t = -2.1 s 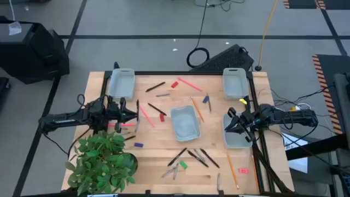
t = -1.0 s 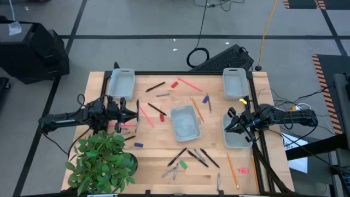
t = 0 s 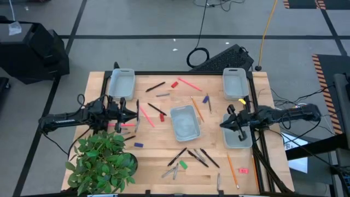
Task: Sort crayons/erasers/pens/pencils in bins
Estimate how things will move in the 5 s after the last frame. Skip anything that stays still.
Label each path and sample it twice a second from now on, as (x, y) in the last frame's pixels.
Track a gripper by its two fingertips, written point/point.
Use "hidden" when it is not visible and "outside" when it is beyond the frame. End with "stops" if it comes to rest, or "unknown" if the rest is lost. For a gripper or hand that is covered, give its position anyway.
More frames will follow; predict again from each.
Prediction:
black pen: (210, 158) (210, 158) (210, 158) (210, 158) hidden hidden (212, 156) hidden hidden (236, 128) (236, 128)
robot's right gripper: (220, 127)/(219, 126) (209, 140)/(209, 140) (202, 162)/(202, 160) (207, 159)/(209, 154) (209, 159)/(211, 155) (213, 156)/(213, 155) (212, 148)/(213, 147) (233, 123)/(234, 122) (235, 128)/(236, 127) (224, 134)/(226, 131) (207, 167)/(208, 164)

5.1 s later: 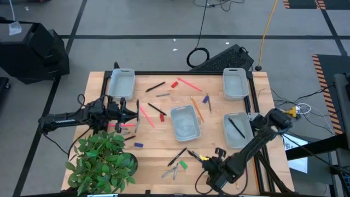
black pen: (198, 159) (197, 159) (197, 160) (198, 162) (207, 147) (219, 134) (229, 133) (237, 132) stops
robot's right gripper: (208, 167)/(209, 164) (205, 166)/(207, 162) (206, 167)/(207, 164) (208, 167)/(208, 166) (211, 155)/(211, 154) (239, 132)/(240, 131) (243, 137)/(244, 136) (231, 140)/(234, 137) (206, 163)/(206, 159) (182, 162)/(180, 156) (171, 166)/(167, 161)

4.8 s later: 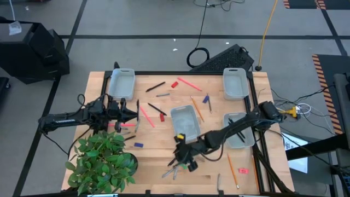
black pen: (177, 156) hidden hidden (176, 155) (176, 152) (182, 146) (217, 128) (233, 127) (232, 131) stops
robot's right gripper: (175, 160)/(172, 154) (176, 163)/(172, 158) (180, 158)/(177, 155) (181, 157)/(180, 156) (177, 159)/(176, 158) (185, 143)/(185, 142) (222, 124)/(223, 123) (242, 128)/(243, 127) (236, 132)/(237, 131) (230, 130)/(233, 128) (218, 126)/(220, 124)

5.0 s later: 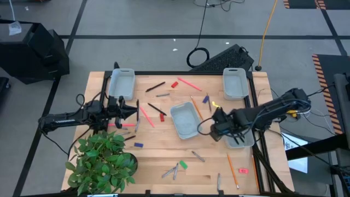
black pen: (157, 109) (157, 109) (157, 109) (157, 109) (157, 109) (157, 109) (157, 109) (157, 109) (158, 107) (159, 102) (161, 97)
robot's left gripper: (138, 110)/(138, 111) (138, 110)/(138, 111) (137, 108)/(137, 109) (137, 107)/(137, 109) (140, 107)/(141, 109) (143, 108)/(144, 110) (152, 102)/(153, 104) (155, 102)/(155, 108) (155, 107)/(154, 110) (154, 108)/(154, 109) (159, 98)/(159, 99)
robot's right gripper: (218, 126)/(220, 124) (197, 112)/(200, 109) (186, 92)/(189, 89) (167, 98)/(169, 95) (171, 94)/(173, 90) (171, 99)/(172, 95) (172, 100)/(173, 95) (188, 117)/(189, 111) (190, 124)/(190, 119) (190, 126)/(190, 121) (188, 121)/(188, 114)

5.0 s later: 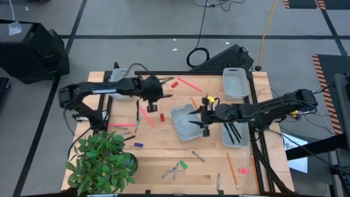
black pen: (161, 97) (179, 93) (185, 92) (187, 92) (196, 94) (207, 96) (223, 113) (230, 129) (231, 132) stops
robot's left gripper: (159, 98)/(159, 99) (182, 92)/(182, 93) (187, 91)/(187, 92) (192, 90)/(192, 91) (193, 90)/(193, 92) (172, 92)/(173, 103) (157, 91)/(161, 100) (158, 91)/(162, 100) (158, 91)/(162, 100) (162, 84)/(167, 92) (166, 81)/(171, 88)
robot's right gripper: (188, 121)/(188, 114) (186, 108)/(189, 101) (189, 97)/(192, 90) (190, 91)/(193, 86) (192, 88)/(192, 87) (194, 90)/(194, 89) (225, 115)/(225, 114) (232, 127)/(233, 127) (232, 126)/(235, 125) (216, 111)/(218, 108) (199, 106)/(201, 102)

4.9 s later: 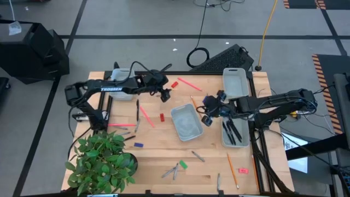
black pen: hidden hidden hidden (156, 88) (158, 88) (176, 97) (184, 105) (188, 110) (189, 113) stops
robot's left gripper: (167, 82)/(171, 90) (165, 78)/(169, 84) (155, 81)/(160, 86) (152, 88)/(155, 90) (154, 90)/(155, 90) (176, 94)/(176, 95) (177, 103)/(177, 104) (189, 108)/(188, 108) (190, 111)/(189, 111) stops
robot's right gripper: (201, 107)/(203, 104) (194, 106)/(196, 102) (194, 106)/(196, 102) (194, 109)/(195, 104) (192, 113)/(193, 108) (187, 110)/(189, 104) (194, 117)/(195, 111) (192, 117)/(191, 113) (191, 118)/(191, 114) (190, 118)/(191, 113) (190, 115)/(190, 114)

